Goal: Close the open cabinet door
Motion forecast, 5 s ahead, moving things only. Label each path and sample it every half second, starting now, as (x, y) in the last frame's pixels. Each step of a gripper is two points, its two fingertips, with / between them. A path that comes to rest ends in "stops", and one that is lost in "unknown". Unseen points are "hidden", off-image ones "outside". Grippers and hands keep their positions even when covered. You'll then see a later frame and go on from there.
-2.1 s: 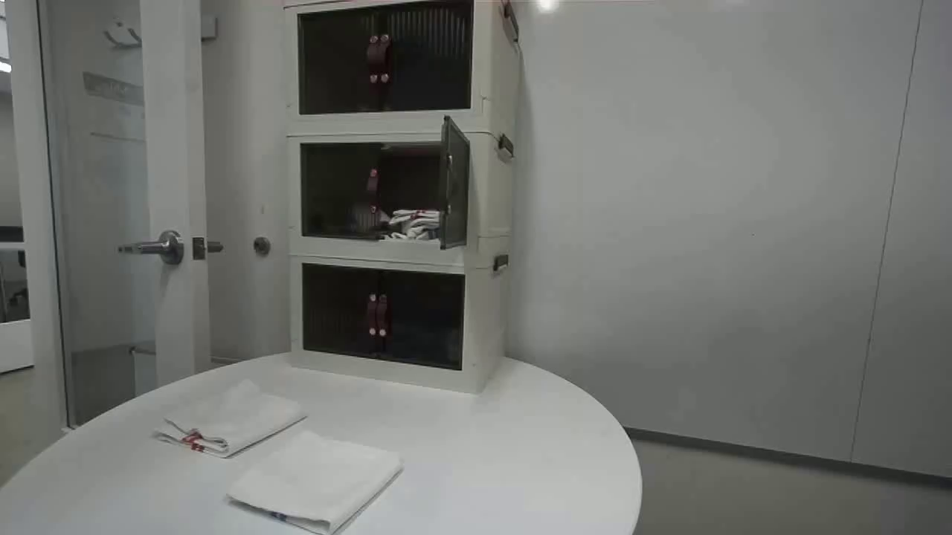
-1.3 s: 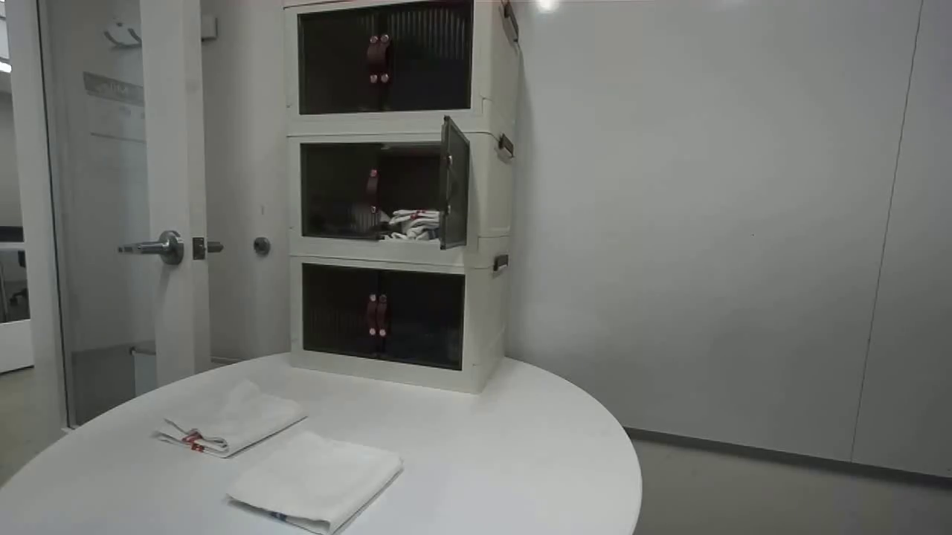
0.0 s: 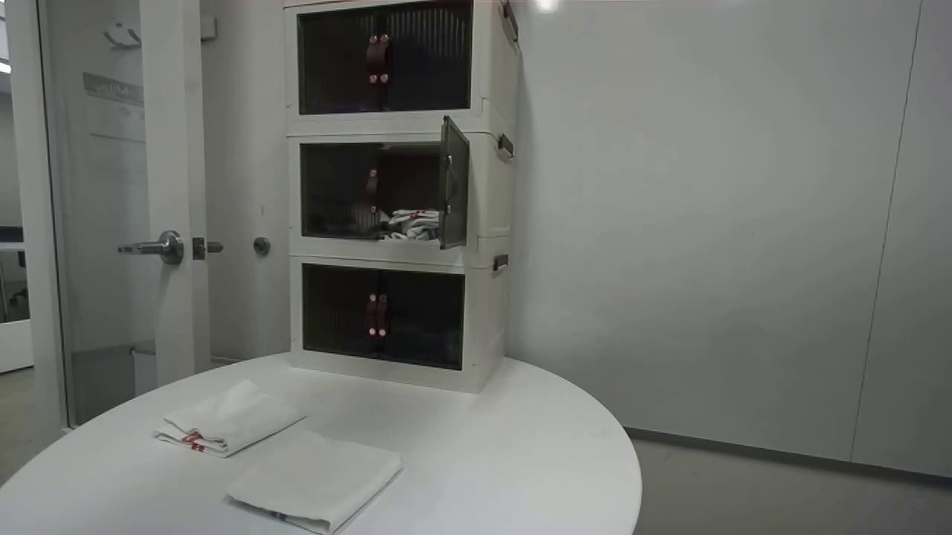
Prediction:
dark translucent cabinet door: (455, 186) (455, 186) (455, 186) (455, 186) (455, 186) (455, 186) (455, 186) (455, 186) (451, 186) (438, 186) (434, 186)
gripper: outside outside (416, 33)/(340, 33) (447, 49)/(375, 45) (474, 60)/(409, 62) (473, 84)/(411, 88) (467, 107)/(408, 113) (460, 120)/(402, 127) (451, 122)/(395, 129) (408, 125)/(350, 124) (356, 106)/(294, 82)

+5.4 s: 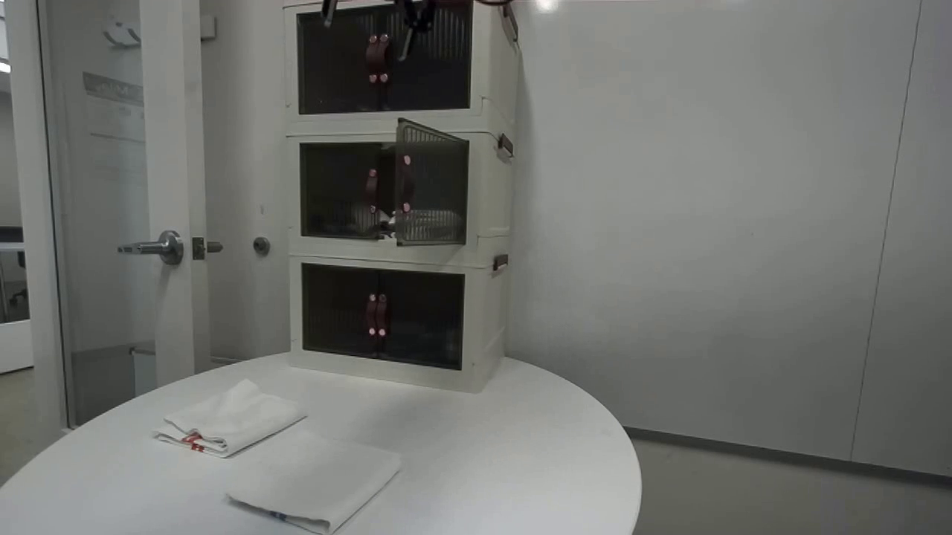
gripper: (404, 59)/(337, 29) (474, 37)/(409, 23) (475, 68)/(424, 66) (481, 90)/(433, 90) (478, 101)/(431, 101) (478, 125)/(430, 124) (469, 169)/(430, 173) (433, 179)/(392, 181) (433, 176)/(390, 177) (436, 172)/(395, 171) (432, 167)/(391, 167)

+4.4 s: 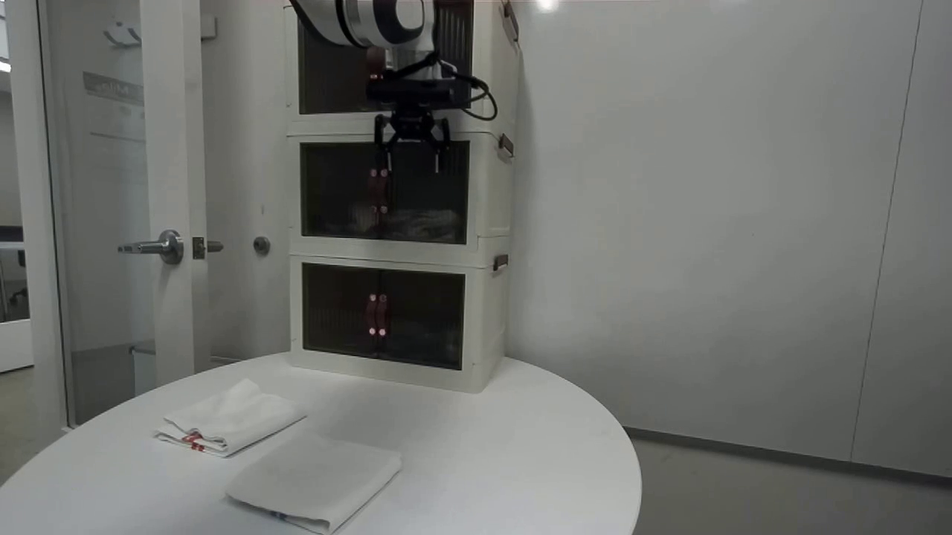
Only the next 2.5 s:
gripper: (436, 172)/(395, 172) (435, 169)/(394, 168) (396, 152)/(350, 146) (332, 145)/(282, 134) (304, 150)/(256, 144) (299, 118)/(251, 117)

